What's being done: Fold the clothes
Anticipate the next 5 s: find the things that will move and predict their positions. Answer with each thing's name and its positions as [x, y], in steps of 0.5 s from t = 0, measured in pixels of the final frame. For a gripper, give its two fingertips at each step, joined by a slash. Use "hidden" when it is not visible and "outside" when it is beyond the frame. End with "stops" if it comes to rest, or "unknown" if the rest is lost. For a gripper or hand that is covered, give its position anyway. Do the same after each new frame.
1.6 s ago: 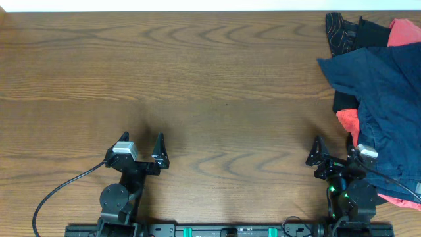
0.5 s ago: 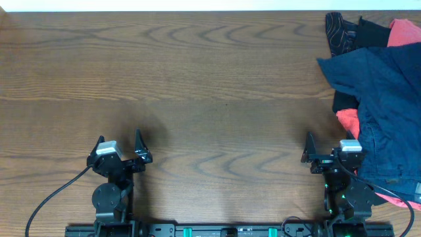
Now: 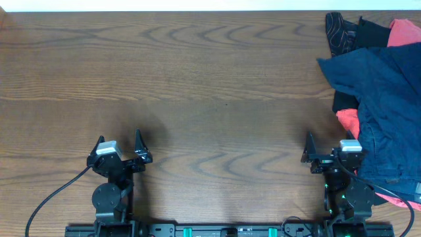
dark blue shorts: [387, 109] [387, 109] [387, 109] [387, 109] [386, 109] [385, 110] [372, 109] [342, 108] [319, 107] [319, 107] [315, 108]
robot's left gripper: [104, 138]/[139, 132] [104, 138]/[139, 132] [109, 142]/[142, 136] [108, 140]/[141, 132] [113, 138]/[146, 130] [113, 138]/[146, 130] [113, 138]/[146, 130] [113, 136]/[146, 129] [127, 134]/[158, 128] [189, 131]/[214, 125] [254, 144]/[265, 143]
robot's right gripper: [309, 132]/[346, 131] [308, 132]/[344, 131] [308, 136]/[343, 137] [315, 121]/[351, 125] [340, 85]/[374, 93] [363, 104]/[363, 104] [318, 82]/[318, 82] [244, 75]/[246, 74] [258, 99]/[284, 95] [306, 98]/[339, 101] [315, 101]/[349, 106]

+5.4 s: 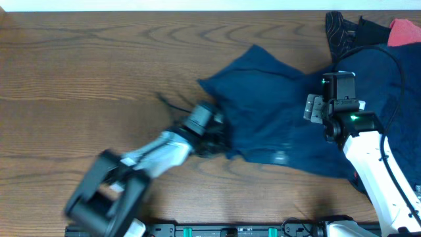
dark blue shorts: [299, 112] [205, 110] [168, 109] [170, 108] [175, 109] [205, 113] [212, 115] [203, 112] [190, 109] [185, 107] [185, 107]
robot's left gripper: [224, 144]/[225, 144] [127, 115]/[128, 114] [120, 129]/[121, 128] [108, 131]/[109, 130] [101, 131]/[113, 123] [103, 131]/[117, 121] [135, 143]/[152, 130] [140, 114]/[140, 113] [131, 139]/[154, 119] [141, 185]/[166, 164] [153, 190]/[171, 163]
robot's right gripper: [316, 103]/[350, 108] [306, 100]/[333, 102] [258, 105]/[282, 96] [252, 107]/[271, 107] [266, 112]/[266, 112] [313, 131]/[321, 134] [295, 103]/[316, 107] [292, 104]/[303, 105] [275, 110]/[291, 111] [265, 143]/[284, 146] [272, 148]/[285, 155]

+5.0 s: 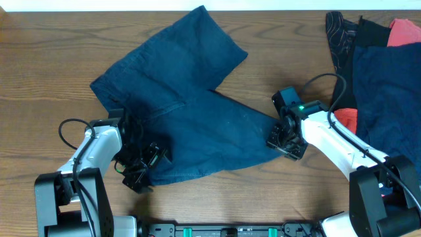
dark blue shorts: [185, 107] [185, 107] [186, 107] [190, 105] [204, 111] [192, 105] [181, 99] [180, 100] [183, 112] stops
robot's left gripper: [153, 190]/[171, 163] [152, 189]/[168, 161] [156, 178]/[162, 167] [174, 167]/[175, 166] [192, 184]/[193, 184] [146, 132]/[147, 132] [132, 121]/[132, 121] [143, 124]/[144, 123] [157, 169]/[157, 168] [156, 168]/[157, 168] [152, 159]/[152, 159]
robot's right gripper: [272, 148]/[285, 155] [272, 150]/[281, 161] [271, 144]/[271, 145] [295, 137]/[295, 137] [324, 124]/[324, 124] [295, 33]/[295, 33] [239, 61]/[248, 59] [227, 74]/[253, 77] [226, 83]/[249, 91] [232, 95]/[248, 101] [242, 91]/[242, 91]

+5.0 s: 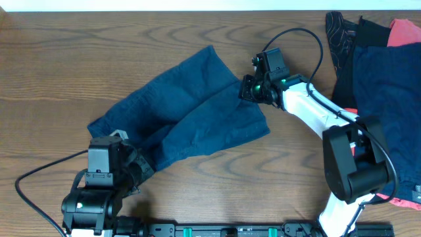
dark blue shorts: [182, 113] [179, 101] [177, 89] [167, 86] [152, 91] [149, 92] [149, 92] [171, 95] [192, 97] [210, 99] [210, 99]
robot's left gripper: [152, 159]/[152, 159] [152, 145]/[153, 145] [131, 131]/[131, 130] [108, 107]/[109, 105] [70, 128]/[77, 107] [69, 123]/[81, 100] [69, 117]/[84, 95] [86, 110]/[88, 106] [114, 106]/[131, 88] [135, 94]/[157, 82] [131, 88]/[155, 77]
robot's right gripper: [242, 91]/[242, 91] [254, 27]/[254, 27] [230, 18]/[230, 18] [196, 39]/[204, 36] [216, 69]/[242, 65] [212, 84]/[236, 81] [200, 97]/[220, 94] [240, 107]/[240, 107] [284, 105]/[284, 105] stops

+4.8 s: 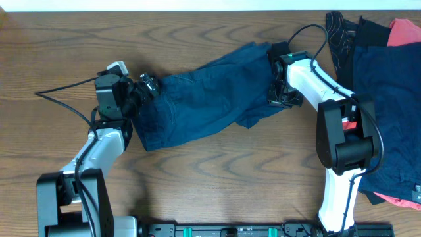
dark blue shorts: [210, 99] [210, 99] [209, 97] [203, 111] [204, 113] [206, 112] [207, 112] [207, 112] [211, 111] [216, 109] [222, 107]
robot's left gripper: [132, 87]/[155, 76] [140, 89]/[151, 83] [149, 84]/[150, 83] [124, 125]/[125, 125] [119, 129]/[136, 109] [132, 131]/[150, 114] [132, 132]/[150, 115] [132, 132]/[150, 114] [132, 132]/[150, 114] [130, 130]/[148, 112] [129, 123]/[148, 106]
robot's right gripper: [284, 105]/[286, 105] [284, 105]/[285, 105] [283, 101]/[284, 101] [283, 102]/[284, 102] [283, 102]/[285, 102] [255, 66]/[271, 66] [235, 72]/[252, 67] [236, 72]/[252, 68] [238, 73]/[251, 69] [250, 64]/[250, 64] [281, 74]/[295, 73]

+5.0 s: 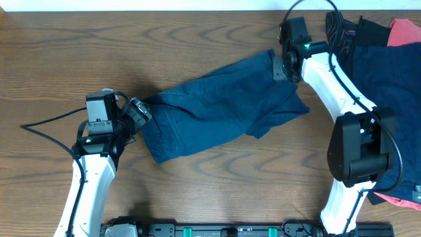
dark blue shorts: [222, 107] [222, 107] [233, 110] [249, 115] [250, 118] [259, 118] [244, 113] [217, 103] [204, 101] [205, 103] [214, 101]
robot's left gripper: [129, 123]/[148, 106] [142, 126]/[161, 111] [147, 134]/[167, 118] [148, 133]/[167, 117] [148, 129]/[170, 112] [181, 121]/[201, 111] [181, 113]/[182, 113] [169, 95]/[170, 95] [165, 94]/[166, 94] [162, 94]/[163, 94] [187, 78]/[188, 77]
robot's right gripper: [281, 74]/[295, 73] [290, 86]/[303, 88] [291, 94]/[291, 94] [330, 115]/[330, 115] [324, 130]/[333, 133] [322, 92]/[338, 98] [268, 89]/[272, 89] [211, 121]/[213, 120] [182, 132]/[189, 126] [245, 94]/[253, 92] [246, 118]/[250, 117]

